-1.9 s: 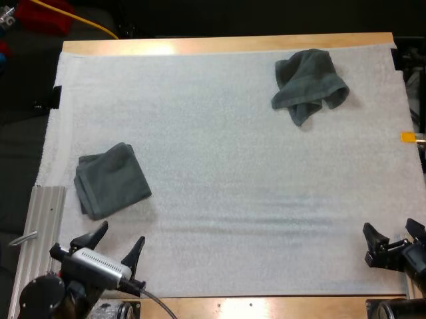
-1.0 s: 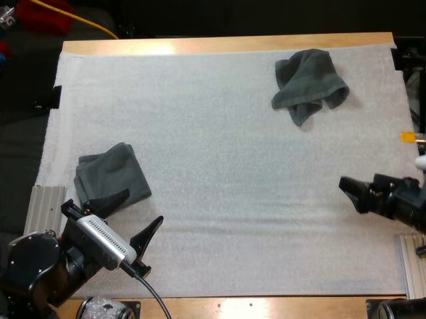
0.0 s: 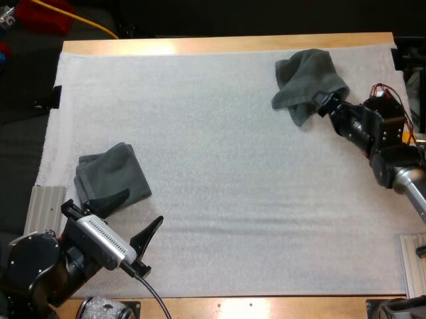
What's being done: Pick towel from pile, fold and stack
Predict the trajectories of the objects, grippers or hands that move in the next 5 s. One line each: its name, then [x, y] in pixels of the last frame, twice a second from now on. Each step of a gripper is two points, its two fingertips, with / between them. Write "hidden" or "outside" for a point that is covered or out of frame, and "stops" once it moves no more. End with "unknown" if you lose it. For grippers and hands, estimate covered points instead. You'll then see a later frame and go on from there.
dark grey towel: [309, 84] [309, 84] [308, 84] [307, 84] [287, 101] [256, 130] [212, 171] [221, 181] [252, 177] stops
robot's right gripper: [318, 95]/[346, 105] [332, 82]/[356, 95] [322, 72]/[344, 85] [330, 77]/[331, 78] [314, 55]/[315, 54] [286, 77]/[287, 76] [201, 141]/[202, 140] [223, 141]/[224, 140] [290, 132]/[300, 124] [305, 145]/[335, 126] [317, 155]/[349, 136]

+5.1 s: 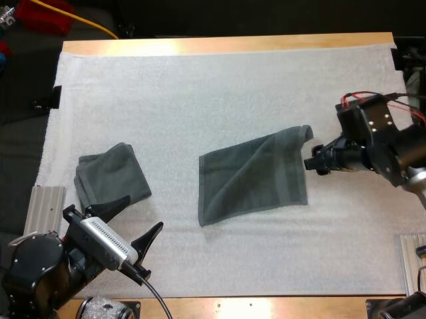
robot's right gripper: [320, 156]/[352, 137] [329, 173]/[363, 155] [315, 203]/[347, 192] [305, 204]/[335, 200] [294, 198]/[322, 199] [289, 196]/[316, 200] [285, 188]/[309, 195] [290, 189]/[307, 195] [298, 189]/[316, 194] [296, 191]/[313, 196] [299, 193]/[307, 195]

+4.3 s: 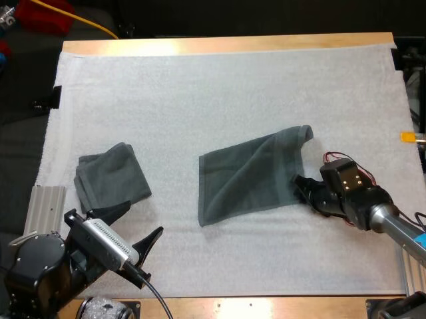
dark grey towel: [254, 176] [254, 176] [255, 177] [259, 181] stops
robot's left gripper: [131, 208]/[160, 229] [131, 208]/[160, 229] [131, 208]/[160, 229] [160, 220]/[182, 235] [178, 216]/[198, 215] [190, 217]/[210, 211] [208, 235]/[228, 228] [213, 229]/[233, 223] [218, 223]/[235, 218] [223, 221]/[229, 220] [219, 229]/[219, 229]
robot's right gripper: [298, 190]/[315, 195] [295, 191]/[311, 197] [303, 194]/[305, 194] [316, 207]/[317, 207] [315, 209]/[317, 209] stops

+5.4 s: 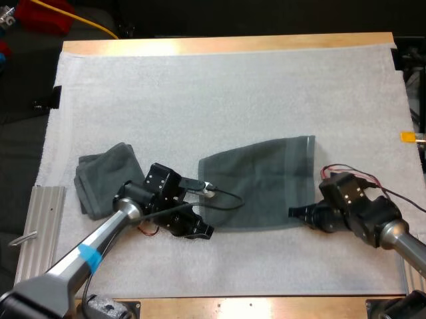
dark grey towel: [258, 188] [260, 207] [259, 216] [259, 225] [257, 223] [256, 215] [256, 208] [256, 203] stops
robot's left gripper: [214, 232]/[214, 232] [211, 259]/[211, 259] [209, 276]/[209, 276] [210, 292]/[210, 292] [213, 281]/[213, 282] [215, 243]/[215, 243] [221, 216]/[221, 216] [217, 198]/[217, 198] [208, 191]/[220, 192] [201, 190]/[225, 193] [198, 185]/[223, 189]
robot's right gripper: [308, 214]/[310, 214] [310, 239]/[313, 238] [313, 248]/[316, 247] [314, 256]/[317, 255] [307, 246]/[309, 245] [300, 212]/[302, 212] [303, 189]/[305, 189] [303, 184]/[305, 184] [305, 181]/[307, 181] [287, 163]/[309, 166] [290, 177]/[314, 175]

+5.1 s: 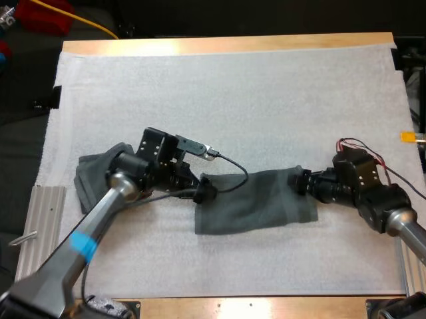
dark grey towel: [256, 201] [256, 201] [256, 201] [256, 201] [256, 201] [256, 201] [256, 201] [256, 201] [255, 201] [276, 202] [296, 203]
robot's left gripper: [198, 182]/[222, 187] [186, 182]/[212, 191] [185, 189]/[209, 199] [187, 191]/[211, 201] [189, 193]/[212, 202] [188, 196]/[211, 206] [188, 196]/[211, 206] [188, 196]/[211, 206] [188, 196]/[211, 206] [191, 201]/[213, 210] [191, 201]/[213, 210]
robot's right gripper: [293, 180]/[317, 178] [302, 192]/[328, 186] [310, 197]/[337, 191] [330, 187]/[357, 184] [337, 185]/[361, 184] [323, 197]/[343, 196] [317, 198]/[334, 200] [303, 199]/[319, 201] [298, 202]/[310, 204] [319, 204]/[321, 204] [352, 203]/[353, 203]

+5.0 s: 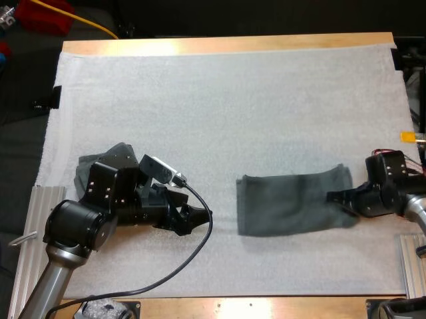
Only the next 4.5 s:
dark grey towel: [296, 203] [290, 203] [280, 204] [273, 205] stops
robot's left gripper: [191, 201]/[213, 210] [191, 201]/[213, 211] [193, 206]/[214, 215] [194, 207]/[214, 216] [194, 207]/[214, 216] [195, 208]/[215, 217] [196, 207]/[215, 216] [195, 203]/[216, 210] [198, 201]/[218, 198] [233, 213]/[254, 206]
robot's right gripper: [352, 203]/[353, 203] [338, 199]/[339, 198] [291, 201]/[293, 200] [263, 208]/[264, 207] [234, 211]/[253, 206] [228, 219]/[249, 213] [253, 212]/[280, 198] [276, 219]/[305, 202] stops

